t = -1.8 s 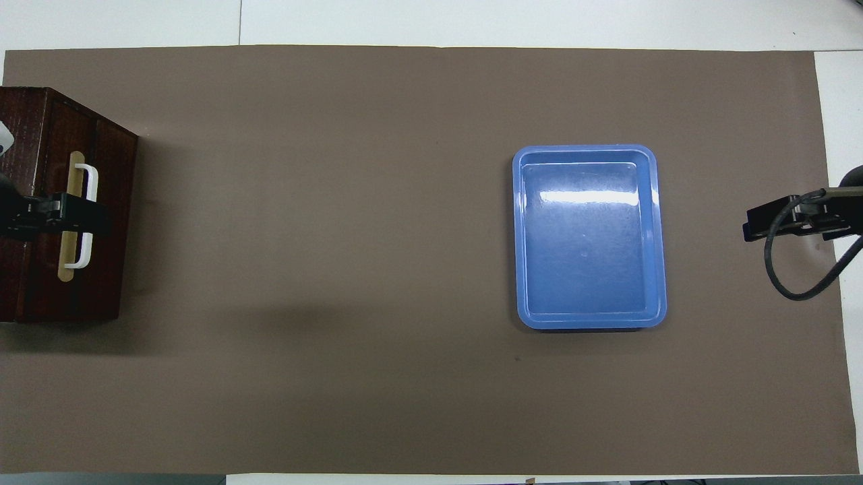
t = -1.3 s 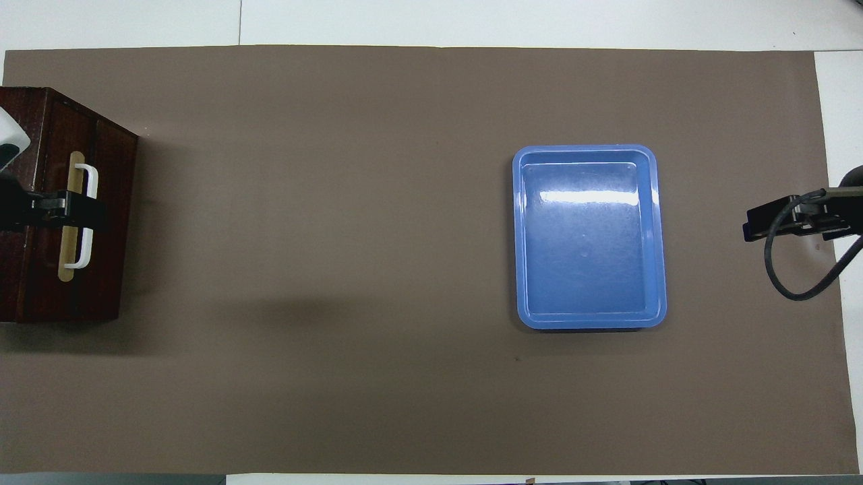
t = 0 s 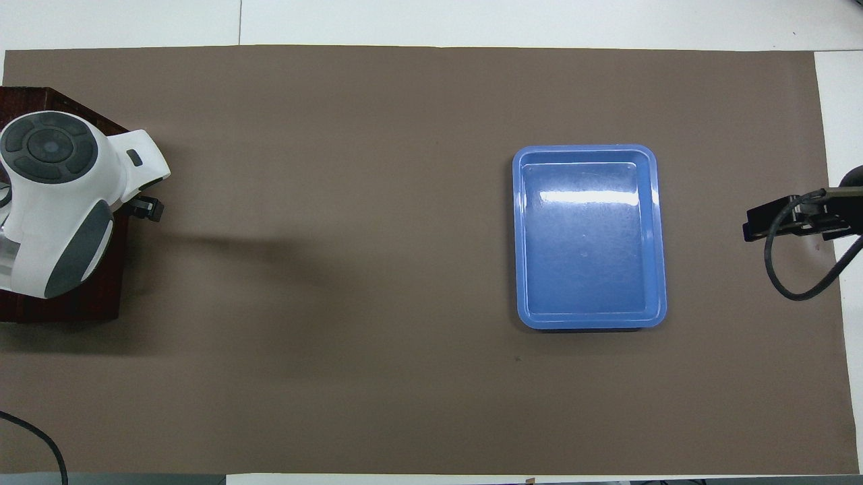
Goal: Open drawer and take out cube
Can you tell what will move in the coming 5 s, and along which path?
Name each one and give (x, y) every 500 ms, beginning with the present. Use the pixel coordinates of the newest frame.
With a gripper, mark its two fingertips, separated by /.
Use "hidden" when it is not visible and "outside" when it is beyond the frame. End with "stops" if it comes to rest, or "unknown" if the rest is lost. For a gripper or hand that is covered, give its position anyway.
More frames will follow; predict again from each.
wooden drawer with white handle: (32, 209) (32, 209) (32, 209) (32, 209) (39, 209) (64, 209) (93, 209) (101, 209) stops
robot's left gripper: (142, 210)/(79, 193) (138, 213)/(75, 196) (145, 215)/(84, 199) (146, 216)/(87, 200) (151, 215)/(93, 198) (183, 213)/(126, 195) (210, 214)/(156, 195) (219, 214)/(164, 194) (218, 195)/(157, 179) (189, 169)/(122, 181) (102, 145)/(49, 191)

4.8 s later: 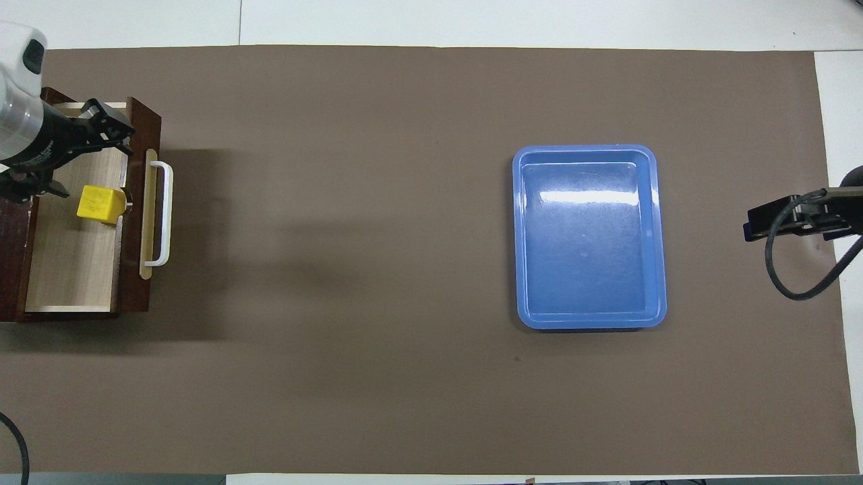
yellow cube: (101, 203) (101, 203) (101, 203) (101, 203) (101, 203) (101, 206) (95, 206) (85, 201) (98, 172) (243, 186) (326, 204)
robot's left gripper: (131, 151)/(70, 187) (57, 143)/(15, 197) (63, 146)/(45, 205) (80, 165)/(68, 221) (95, 184)/(83, 237) (100, 189)/(87, 242) (97, 197)/(86, 239) (85, 189)/(81, 221) (70, 152)/(66, 190) (231, 163)/(233, 200) (328, 194)/(332, 229)
robot's right gripper: (825, 230)/(751, 231) (821, 232)/(748, 233) (786, 258)/(721, 242) (726, 277)/(675, 238) (627, 272)/(591, 220) (540, 273)/(516, 218) (498, 291)/(479, 235) (495, 293)/(476, 237) (498, 290)/(479, 234) (500, 288)/(482, 232) (471, 283)/(459, 225)

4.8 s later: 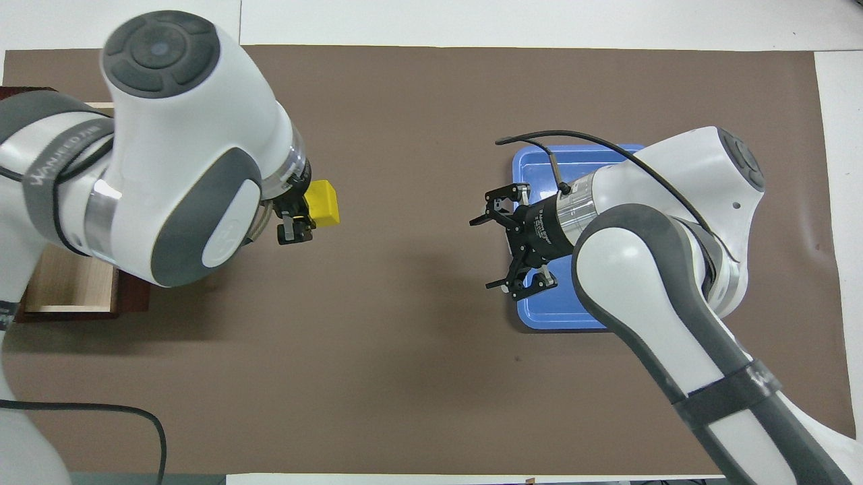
yellow cube: (317, 203) (339, 205) (352, 206) (351, 206) (351, 209) (351, 212) (351, 213) (352, 216) (353, 218) (355, 217) (422, 184)
robot's left gripper: (299, 185)/(303, 220) (340, 192)/(345, 226) (339, 191)/(343, 225) (338, 189)/(342, 223) (338, 193)/(342, 227) (338, 196)/(342, 230) (338, 201)/(342, 234) (339, 202)/(343, 235) (339, 202)/(343, 235) (336, 186)/(340, 245) (334, 185)/(336, 244)
robot's right gripper: (491, 282)/(475, 225) (433, 278)/(427, 222) (390, 244)/(388, 188) (373, 253)/(369, 197) (371, 249)/(366, 191) (364, 256)/(357, 199) (361, 243)/(357, 202) (361, 238)/(357, 204) (361, 238)/(357, 204) (360, 241)/(357, 207) (458, 190)/(457, 157)

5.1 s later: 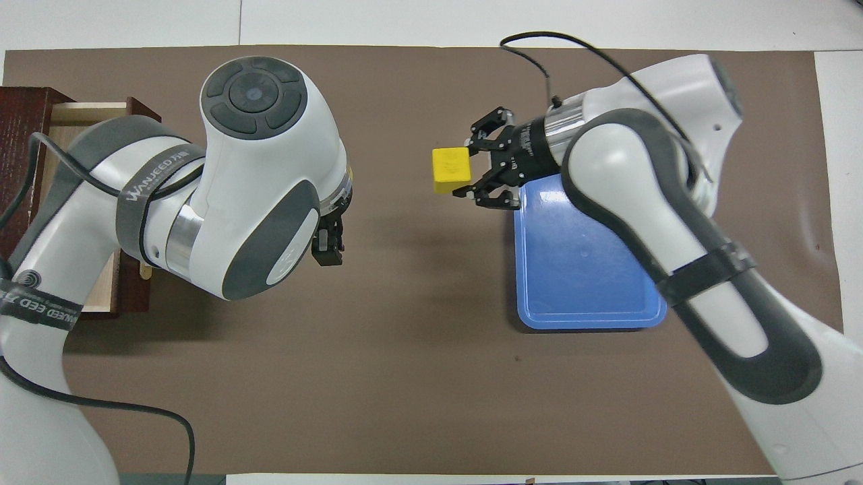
wooden drawer with white handle: (102, 209) (102, 209) (102, 209) (102, 209) (95, 209) (56, 209) (36, 209) stops
yellow cube: (452, 170) (570, 204) (584, 226) (589, 228) stops
robot's left gripper: (328, 184)/(329, 242) (232, 164)/(227, 221) (159, 182)/(149, 237) (138, 188)/(129, 243) (119, 186)/(107, 241) (67, 183)/(50, 238) (59, 183)/(41, 238) (84, 162)/(59, 218) (115, 174)/(61, 220) (109, 224)/(41, 244) (118, 221)/(49, 233)
robot's right gripper: (496, 182)/(495, 149) (572, 220)/(568, 190) (588, 240)/(584, 212) (592, 241)/(589, 214) (591, 244)/(588, 217) (592, 252)/(588, 215) (597, 252)/(590, 205) (692, 221)/(652, 178) (784, 205)/(718, 195) (859, 242)/(781, 251) (848, 246)/(773, 254)

